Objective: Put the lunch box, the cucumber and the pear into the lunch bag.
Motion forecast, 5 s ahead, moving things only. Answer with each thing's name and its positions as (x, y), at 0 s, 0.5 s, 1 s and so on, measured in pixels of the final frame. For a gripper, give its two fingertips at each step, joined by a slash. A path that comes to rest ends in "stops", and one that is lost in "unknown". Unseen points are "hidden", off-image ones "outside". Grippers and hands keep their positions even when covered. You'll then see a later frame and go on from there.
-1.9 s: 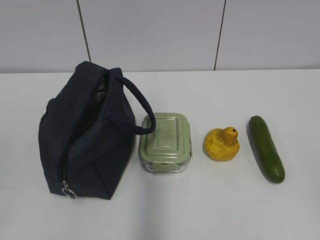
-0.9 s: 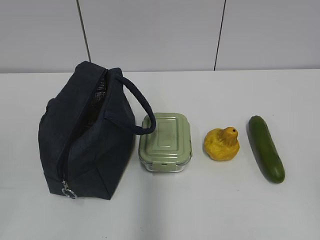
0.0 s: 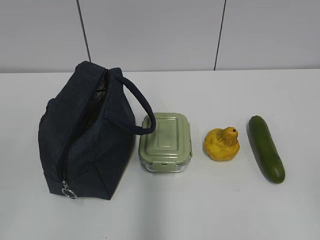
green cucumber: (266, 149) (266, 149) (266, 149) (266, 149) (266, 149) (266, 149) (266, 149) (266, 149) (266, 149) (267, 149) (268, 140)
robot's left gripper: outside outside (15, 87)/(28, 88) (26, 99)/(36, 99) (26, 108)/(36, 111) (27, 106)/(37, 108) stops
robot's right gripper: outside outside (312, 153)/outside (298, 145)/(316, 148) (297, 149)/(315, 151) (277, 159)/(300, 161) (270, 156)/(292, 157) (261, 165)/(285, 163) (262, 161)/(287, 159) (260, 167)/(282, 166) (265, 161)/(280, 159)

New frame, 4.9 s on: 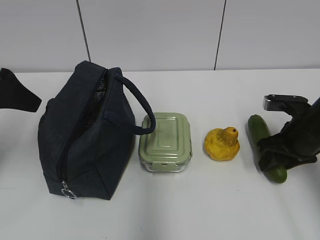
dark blue lunch bag: (88, 134) (88, 134) (87, 134) (89, 134) (91, 133) (93, 132) (96, 131) (97, 130) (94, 130) stops
green-lidded lunch box: (166, 142) (166, 142) (166, 142) (166, 142) (166, 142) (168, 142) (171, 142) stops
green cucumber: (267, 149) (272, 114) (225, 99) (124, 60) (88, 69) (90, 91) (96, 112) (100, 127) hidden hidden hidden
robot's left gripper: (27, 103)/(37, 105) (30, 109)/(40, 111) (54, 132)/(55, 133) (63, 131)/(63, 131) (66, 128)/(66, 128) (67, 125)/(67, 125) stops
robot's right gripper: (264, 167)/(279, 166) (268, 132)/(284, 131) (232, 125)/(245, 124) (109, 76)/(127, 78) (71, 92)/(90, 95) (102, 129)/(119, 127) (115, 143)/(133, 139) (103, 122)/(127, 115) (197, 98)/(217, 89) (222, 125)/(241, 117) (218, 135)/(236, 128)

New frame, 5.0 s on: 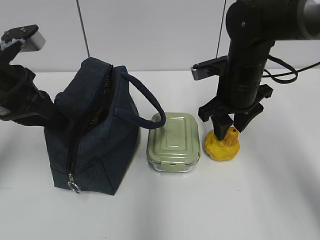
yellow pear: (222, 144) (218, 122) (176, 90) (109, 76) (89, 70) (97, 100) hidden hidden hidden hidden hidden
robot's right gripper: (219, 137)/(236, 129) (228, 134)/(234, 131) (188, 80)/(195, 77) (115, 68)/(122, 64) (100, 72)/(107, 68) (100, 92)/(107, 88) (112, 109)/(120, 103) (117, 85)/(138, 74) (177, 109)/(197, 109) (199, 120)/(214, 126) (199, 125)/(211, 134)

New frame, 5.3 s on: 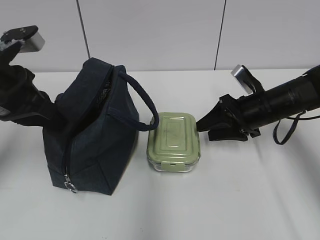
green-lidded lunch box: (174, 142) (173, 142) (173, 142) (173, 142) (172, 142) (169, 142) (163, 142) (158, 142) (154, 143) (155, 135) (178, 100)
robot's right gripper: (197, 128)/(208, 136) (194, 130)/(204, 137) (190, 129)/(201, 136) (190, 131)/(201, 138) (186, 135)/(196, 144) (186, 134)/(194, 142) (184, 132)/(194, 142) (169, 140)/(182, 147) (161, 142)/(172, 147) (165, 141)/(174, 146) (187, 98)/(196, 103)

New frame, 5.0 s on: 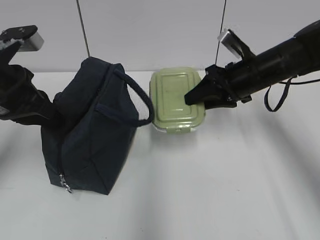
dark blue lunch bag: (90, 129) (89, 128) (88, 127) (88, 129) (89, 130) (94, 129) (98, 128) (102, 127) (99, 128) stops
green-lidded lunch box: (178, 100) (162, 57) (147, 14) (157, 19) (100, 44) (111, 65) (121, 85) (127, 104) (114, 111) (107, 115) (106, 115)
robot's right gripper: (187, 98)/(196, 103) (163, 34)/(172, 41) (161, 3)/(172, 12) (170, 5)/(182, 9) (115, 39)/(129, 42) (103, 53)/(117, 54) (138, 97)/(150, 93) (135, 102)/(148, 98) (121, 108)/(134, 104) (97, 90)/(122, 87) (133, 91)/(156, 87)

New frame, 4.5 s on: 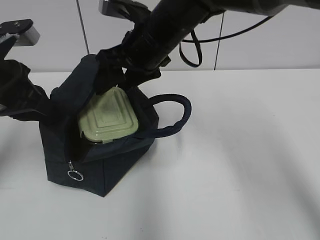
dark blue lunch bag: (99, 128) (99, 128) (99, 128) (99, 127) (99, 127) (101, 126) (112, 126) (120, 133) (124, 135) stops
green-lidded lunch box: (107, 115) (106, 115) (106, 115) (105, 115) (105, 115) (107, 117) (113, 127) (119, 131) (118, 131) (119, 131) (121, 131)
robot's left gripper: (60, 120)/(60, 120) (60, 120)/(60, 120) (60, 119)/(61, 119) (61, 119)/(61, 119) (61, 119)/(61, 119) (61, 120)/(61, 120) (64, 122)/(64, 122) (78, 125)/(78, 125) (76, 128)/(84, 130) (68, 109)/(82, 112) (62, 101)/(77, 104)
robot's right gripper: (97, 88)/(122, 85) (133, 91)/(156, 87) (137, 101)/(156, 98) (143, 123)/(163, 119) (133, 130)/(151, 128) (145, 120)/(146, 120) (162, 99)/(162, 99) (170, 121)/(170, 121) (156, 116)/(168, 115) (152, 100)/(169, 98) (153, 102)/(169, 101)

